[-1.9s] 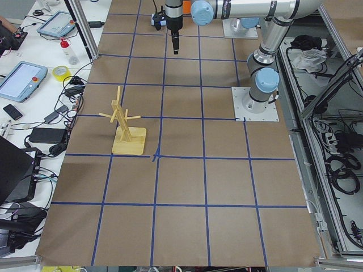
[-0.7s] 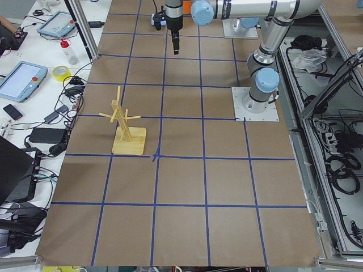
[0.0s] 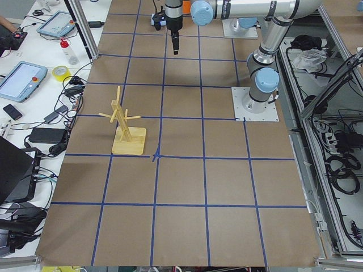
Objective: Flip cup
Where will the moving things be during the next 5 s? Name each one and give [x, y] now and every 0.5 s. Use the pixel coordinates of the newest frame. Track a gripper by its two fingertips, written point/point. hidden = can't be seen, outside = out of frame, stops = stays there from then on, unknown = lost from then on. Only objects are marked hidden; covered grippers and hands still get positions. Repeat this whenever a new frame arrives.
light blue cup: [158, 21] [158, 21] [158, 21] [158, 21] [158, 21] [158, 21] [159, 28] [159, 37] [160, 45] [161, 50] [161, 55]
left gripper: outside [151, 13]/[152, 7] [152, 18]/[153, 12] [153, 24]/[154, 17] [154, 25]/[155, 18] [155, 24]/[156, 19] [158, 32]/[157, 26] [160, 41]/[157, 35] [163, 48]/[158, 43] [165, 52]/[157, 48] [167, 55]/[156, 53]

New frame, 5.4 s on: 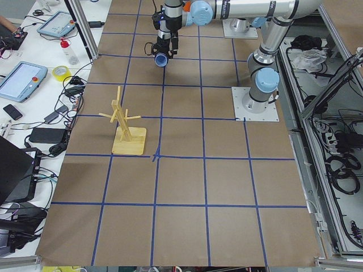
light blue cup: [162, 58] [161, 60] [160, 62] [159, 63] [159, 63] [159, 63] [159, 63] [160, 63] [160, 63] [157, 64] [151, 66]
left gripper: [168, 58]/[156, 56] [168, 54]/[155, 52] [168, 50]/[154, 47] [168, 37]/[157, 33] [167, 25]/[160, 20] outside outside outside outside outside outside
right gripper: [175, 54]/[175, 52] [175, 55]/[175, 52] [175, 55]/[175, 52] [175, 56]/[175, 54] [170, 61]/[170, 59] [162, 67]/[162, 64] [159, 68]/[159, 65] [158, 68]/[158, 66] [159, 67]/[159, 65] [156, 66]/[156, 64] [150, 64]/[150, 63]

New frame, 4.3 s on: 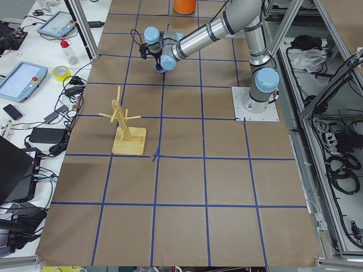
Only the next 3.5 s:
light blue cup: [161, 63] [154, 65] [147, 66] [143, 72] [141, 81] [140, 86] [141, 88] [142, 90]
right gripper: [159, 67]/[159, 65] [153, 65]/[153, 64] [147, 64]/[147, 62] [143, 68]/[143, 66] [141, 78]/[141, 76] [142, 79]/[142, 77] [145, 74]/[145, 72] [149, 70]/[149, 67]

